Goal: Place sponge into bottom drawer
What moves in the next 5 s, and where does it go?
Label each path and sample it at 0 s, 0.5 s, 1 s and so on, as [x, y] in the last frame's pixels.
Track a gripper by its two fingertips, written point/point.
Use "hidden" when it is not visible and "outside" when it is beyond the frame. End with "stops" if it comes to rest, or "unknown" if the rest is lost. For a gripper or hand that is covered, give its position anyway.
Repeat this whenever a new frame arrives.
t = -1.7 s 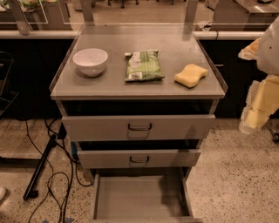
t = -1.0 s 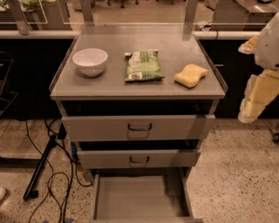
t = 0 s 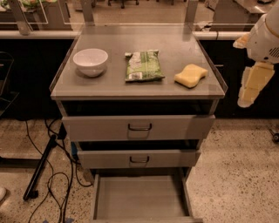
robot gripper: [234, 45]/[242, 105] [232, 30]/[240, 86] [227, 26]/[237, 80] [220, 27]/[233, 80] [214, 27]/[229, 80] [208, 27]/[225, 79] [202, 26]/[221, 79] [197, 25]/[219, 76] [195, 26]/[216, 76] [193, 30]/[214, 77] [190, 35]/[212, 79]

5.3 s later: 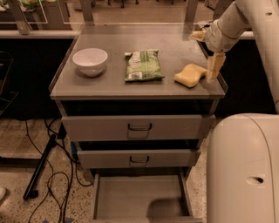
yellow sponge: [191, 75] [191, 75] [191, 75] [191, 75] [191, 75] [191, 75] [191, 75] [191, 76] [188, 75] [186, 73] [186, 73]
robot gripper: [189, 37]/[210, 81] [188, 39]/[211, 83] [187, 41]/[211, 84] [185, 43]/[210, 85] [184, 45]/[209, 87] [182, 48]/[208, 89] [183, 50]/[208, 90] [185, 61]/[205, 89] [186, 65]/[199, 84] [186, 65]/[195, 80] [185, 64]/[195, 80]

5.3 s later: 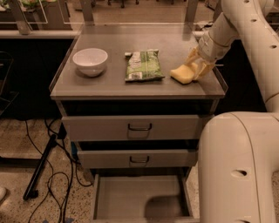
yellow sponge: [185, 73] [185, 69] [187, 66] [194, 68] [201, 71] [203, 78] [205, 87] [209, 99] [218, 117] [214, 126] [204, 141]
robot gripper: [185, 64]/[194, 80] [185, 60]/[195, 75] [187, 56]/[197, 72] [194, 58]/[205, 74] [201, 61]/[212, 78] [203, 67]/[215, 85] [206, 76]/[217, 94] [209, 88]/[221, 107] [218, 105]/[231, 125] [214, 113]/[227, 133] [204, 128]/[217, 149]

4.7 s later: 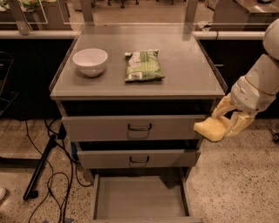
yellow sponge: [213, 128] [200, 144] [194, 151] [190, 158] [189, 162] [185, 170] [178, 185] [177, 187] [174, 193] [172, 193] [171, 194]
robot gripper: [213, 116]/[226, 136] [199, 130]/[213, 151] [192, 138]/[206, 158] [189, 145]/[202, 165] [187, 150]/[200, 169] [184, 158]/[196, 177] [178, 174]/[188, 192] [177, 177]/[186, 195] [174, 183]/[182, 200] [173, 185]/[178, 202] [173, 186]/[177, 203]

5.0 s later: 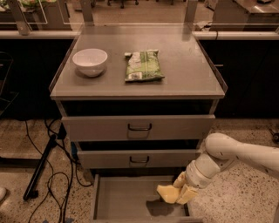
yellow sponge: [171, 194] [167, 194] [162, 194] [159, 193] [155, 195] [153, 197] [151, 199] [149, 200] [147, 202] [144, 199] [143, 198]
robot gripper: [173, 186]/[177, 203] [169, 187]/[172, 203] [164, 188]/[167, 203] [162, 188]/[163, 203] [159, 191]/[160, 204] [156, 193]/[157, 206] [154, 196]/[155, 209] [152, 197]/[152, 209] [150, 199]/[150, 210] [147, 197]/[147, 208] [146, 196]/[145, 207]

